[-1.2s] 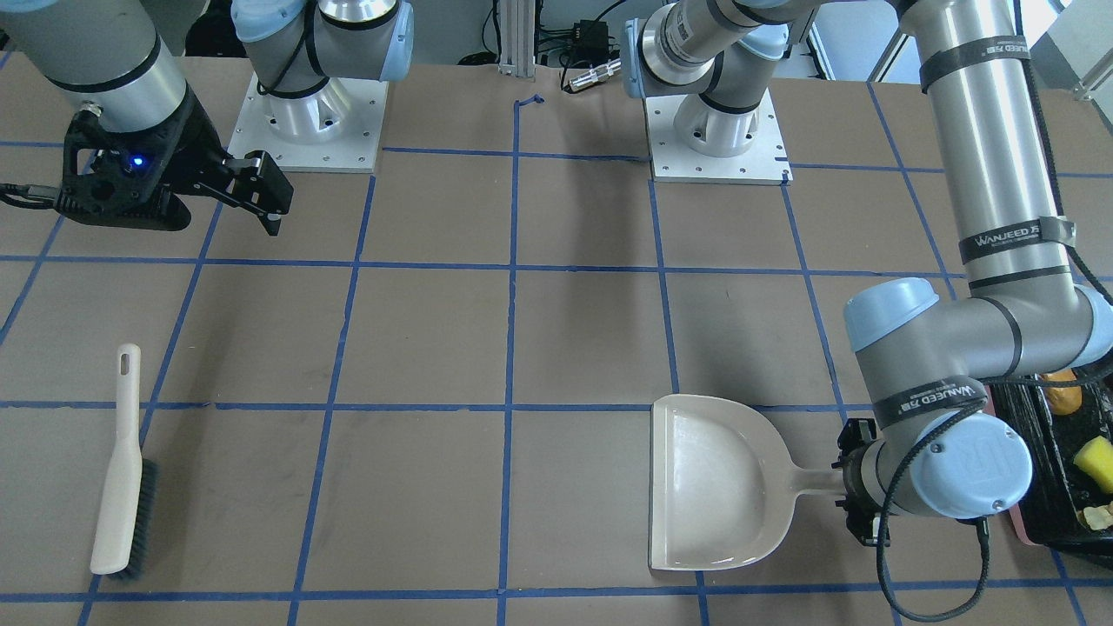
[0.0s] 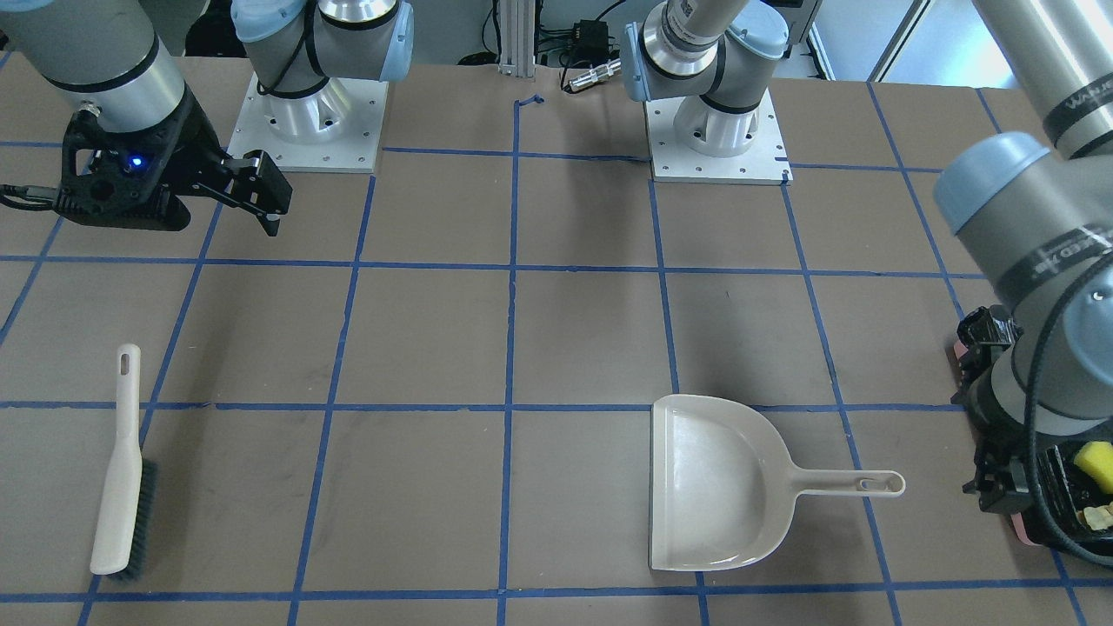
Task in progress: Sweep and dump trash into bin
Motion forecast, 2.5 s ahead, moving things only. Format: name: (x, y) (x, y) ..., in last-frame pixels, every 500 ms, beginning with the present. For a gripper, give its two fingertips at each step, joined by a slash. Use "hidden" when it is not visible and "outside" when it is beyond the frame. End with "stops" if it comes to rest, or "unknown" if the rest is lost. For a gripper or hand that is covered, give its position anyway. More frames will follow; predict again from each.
robot's left gripper: (959, 407)/(971, 489) (948, 344)/(928, 419) (899, 309)/(845, 359) (797, 293)/(716, 312) (726, 307)/(637, 303) (743, 247)/(660, 242)
robot's right gripper: (273, 229)/(185, 223) (278, 228)/(191, 223) (295, 225)/(208, 222) stops

